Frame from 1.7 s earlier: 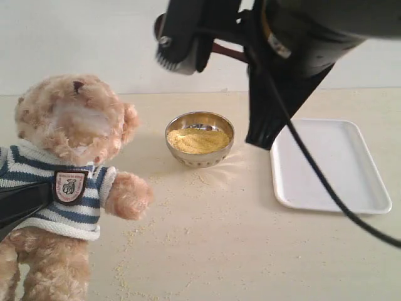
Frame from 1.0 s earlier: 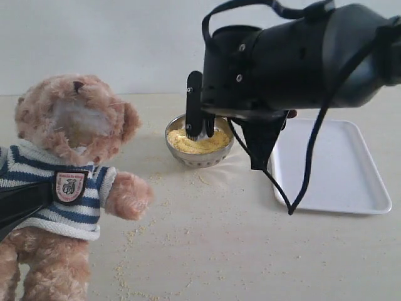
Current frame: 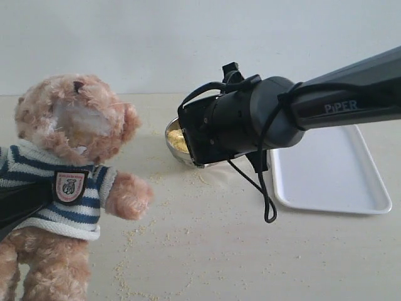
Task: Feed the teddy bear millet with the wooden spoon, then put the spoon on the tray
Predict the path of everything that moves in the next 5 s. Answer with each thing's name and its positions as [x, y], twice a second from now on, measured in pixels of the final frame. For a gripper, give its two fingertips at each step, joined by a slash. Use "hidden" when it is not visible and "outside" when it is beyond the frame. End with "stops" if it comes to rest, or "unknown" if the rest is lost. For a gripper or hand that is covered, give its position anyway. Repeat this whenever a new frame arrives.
dark red wooden spoon: hidden hidden hidden [229, 134] [229, 139] [228, 136] [233, 131] [238, 130] [204, 112] [154, 113] [136, 123]
robot's right gripper: [260, 120]/[257, 110] [268, 125]/[264, 117] [257, 128]/[256, 118] [257, 135]/[257, 125] [257, 145]/[258, 136] [251, 144]/[252, 134] [250, 149]/[251, 139] [263, 146]/[268, 137] [234, 138]/[240, 130] [191, 149]/[198, 138] [167, 171]/[175, 156]

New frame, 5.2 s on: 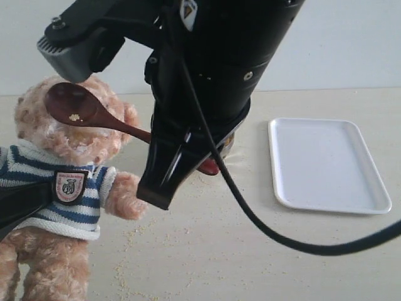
dark red wooden spoon: [128, 127] [145, 139] hidden hidden [160, 92] [209, 70] [224, 75] [238, 90] [243, 94] [245, 95] [247, 97]
robot's right gripper: [175, 165]/[182, 150] [189, 158]/[193, 145] [170, 149]/[169, 136] [164, 121]/[162, 108] [219, 107]/[223, 94] [241, 112]/[249, 105] [216, 128]/[224, 124] [269, 129]/[275, 122] [244, 113]/[244, 104] [244, 101]/[245, 92] [268, 121]/[273, 114]

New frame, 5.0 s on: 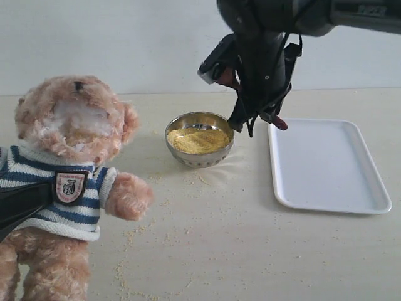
dark red wooden spoon: [247, 97] [227, 92] [260, 103] [296, 105] [300, 118] [310, 134] [311, 144] [306, 150] [306, 150] [305, 145] [303, 154]
robot's right gripper: [268, 121]/[273, 114] [227, 120]/[233, 116] [275, 134]/[283, 131] [293, 132]/[301, 130] [304, 153]/[312, 152] [317, 167]/[325, 166] [310, 171]/[318, 170] [309, 169]/[314, 168] [309, 168]/[313, 167] [310, 159]/[319, 157] [310, 151]/[326, 148]

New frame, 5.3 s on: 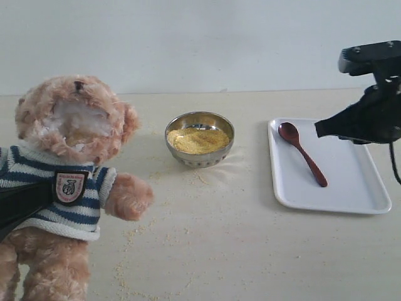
teddy bear in striped sweater: [65, 189] [65, 189] [65, 189] [65, 189] [65, 189] [65, 189] [65, 189] [46, 185] [31, 188] [46, 204] [58, 214]
robot's left gripper: [41, 182]/[57, 187] [41, 182]/[57, 187] [41, 182]/[57, 187] [41, 182]/[57, 187] [41, 182]/[57, 187] [41, 182]/[57, 187] [41, 182]/[57, 187] [40, 180]/[56, 184] outside/[10, 165] [27, 193]/[47, 187] [41, 202]/[70, 190]
robot's right gripper: [339, 133]/[348, 132] outside outside outside outside stops

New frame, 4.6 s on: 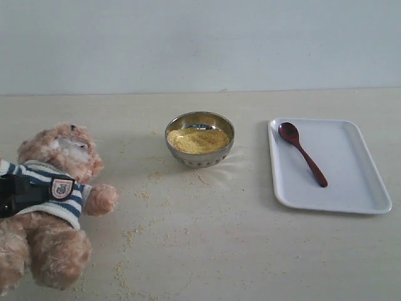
teddy bear in striped sweater: [49, 207] [61, 216] stops
robot's left gripper: [35, 198]/[53, 191] [43, 199]/[72, 187] [25, 148]/[50, 141] outside outside outside outside outside outside outside outside

